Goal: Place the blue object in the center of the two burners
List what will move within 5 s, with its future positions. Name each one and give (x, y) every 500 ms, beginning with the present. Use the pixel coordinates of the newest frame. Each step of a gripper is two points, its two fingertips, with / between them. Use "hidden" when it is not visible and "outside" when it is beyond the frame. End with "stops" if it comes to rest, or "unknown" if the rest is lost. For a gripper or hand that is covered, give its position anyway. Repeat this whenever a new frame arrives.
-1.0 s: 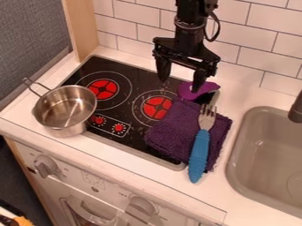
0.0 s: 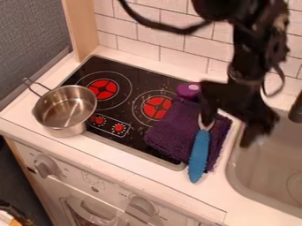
black robot gripper: (206, 125)/(244, 146) (199, 143)/(234, 165) (191, 144)/(225, 168) (186, 145)/(223, 166) (184, 149)/(221, 169) (186, 149)/(222, 169) (188, 149)/(223, 169) (181, 141)/(217, 158) (176, 135)/(212, 150) (181, 140)/(215, 158) (191, 150)/(210, 161)

